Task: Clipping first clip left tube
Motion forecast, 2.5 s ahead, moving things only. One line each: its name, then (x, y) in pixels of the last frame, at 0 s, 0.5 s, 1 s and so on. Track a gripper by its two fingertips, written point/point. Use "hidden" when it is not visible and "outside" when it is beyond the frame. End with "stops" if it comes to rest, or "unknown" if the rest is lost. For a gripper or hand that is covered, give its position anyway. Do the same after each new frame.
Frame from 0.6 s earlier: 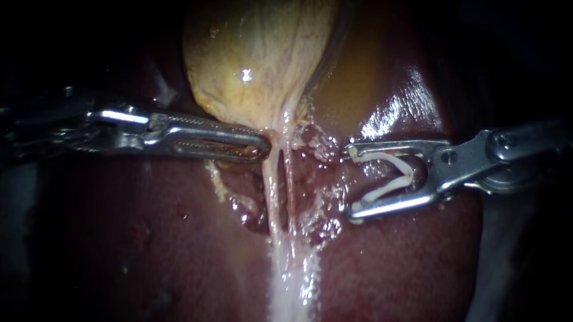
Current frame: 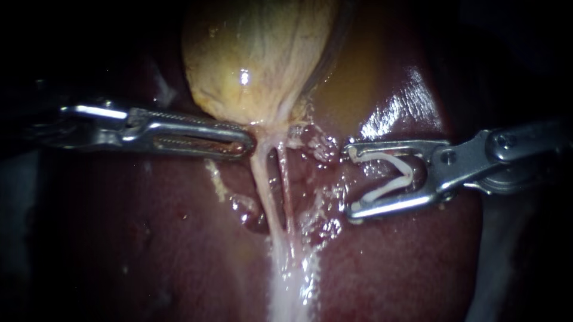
white surgical clip: (383, 180) (355, 187) (326, 193) (297, 200) (280, 213) (264, 226)
left gripper: (252, 139)/(251, 149) (245, 135)/(243, 147) (237, 131)/(235, 144) (229, 128)/(227, 141) stops
right gripper: (346, 150)/(348, 216) (318, 158)/(319, 222) (290, 165)/(290, 228) (262, 173)/(261, 233) (247, 188)/(246, 247) (232, 202)/(231, 260)

